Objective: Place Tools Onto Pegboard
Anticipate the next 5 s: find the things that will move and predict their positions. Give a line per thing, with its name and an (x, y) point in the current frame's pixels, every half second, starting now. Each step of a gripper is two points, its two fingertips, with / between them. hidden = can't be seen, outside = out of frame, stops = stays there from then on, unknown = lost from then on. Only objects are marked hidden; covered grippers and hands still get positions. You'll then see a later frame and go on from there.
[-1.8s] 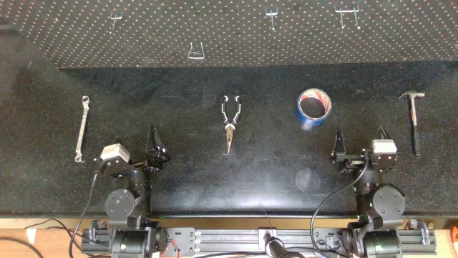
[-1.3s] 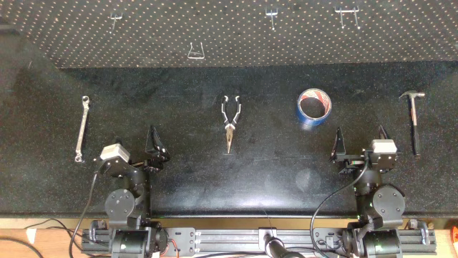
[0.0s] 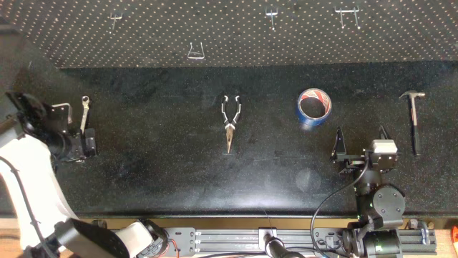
silver wrench: (82, 129) (82, 129) (67, 118) (63, 96) (115, 72) (118, 66) (115, 66) (116, 66) (119, 63) (124, 52) (128, 40)
robot's left gripper: (58, 155)/(97, 147) (58, 144)/(90, 142) (76, 138)/(88, 137) (49, 110)/(50, 110) (122, 81)/(123, 81) (122, 79)/(123, 79) (117, 79)/(118, 79) (122, 79)/(122, 79) (123, 77)/(124, 77) (108, 79)/(144, 77) (108, 153)/(147, 144)

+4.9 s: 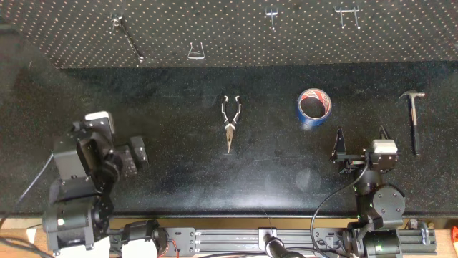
needle-nose pliers: (230, 122) (230, 122) (230, 122) (230, 122) (230, 122) (230, 122) (230, 122) (230, 121) (230, 121) (216, 105) (199, 74)
robot's left gripper: (99, 145)/(140, 137) (205, 146)/(241, 148) (215, 121)/(248, 121) (211, 114)/(244, 114) (213, 112)/(245, 112) (214, 112)/(246, 111) (212, 113)/(244, 112) (217, 112)/(243, 112) (221, 112)/(239, 112) (220, 105)/(238, 105) (175, 61)/(198, 62)

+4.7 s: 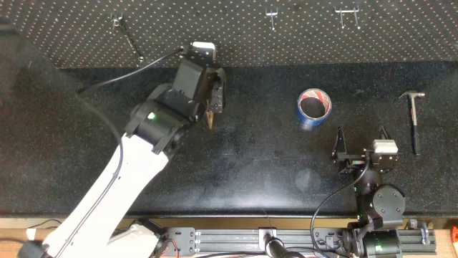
needle-nose pliers: (207, 94) (193, 60) (194, 38) (194, 37) (193, 42) (192, 43) stops
robot's left gripper: (199, 80)/(221, 82) (183, 43)/(205, 44) (181, 16)/(203, 16) (182, 23)/(203, 24) (182, 27)/(209, 28) (145, 51)/(186, 54) (132, 119)/(171, 123) (138, 130)/(175, 133) stops
robot's right gripper: (341, 124)/(379, 125) (341, 124)/(379, 125) (341, 124)/(379, 125) (341, 124)/(379, 125) (341, 124)/(379, 125) (341, 124)/(379, 125) (341, 124)/(379, 125) (341, 124)/(379, 125) (341, 120)/(377, 124) (298, 99)/(333, 101) (291, 103)/(305, 103)

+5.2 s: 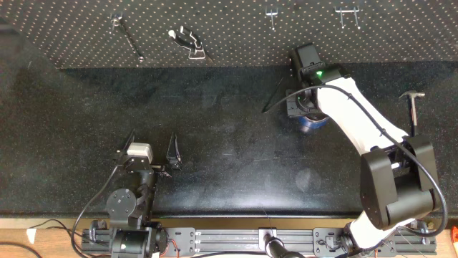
blue tape roll: (313, 109) (281, 25) (271, 27) stops
claw hammer: (414, 120) (414, 120) (414, 120) (414, 120) (414, 120) (444, 67) (354, 32) (345, 30) stops
robot's right gripper: (299, 106)/(300, 106) (261, 28)/(262, 28) (250, 37)/(257, 35) (426, 132)/outside (401, 132)/(428, 132) (433, 79)/(434, 79) (350, 52)/(351, 52) (327, 62)/(364, 59) (326, 116)/(363, 109) (348, 122)/(381, 127) (338, 125)/(375, 125)

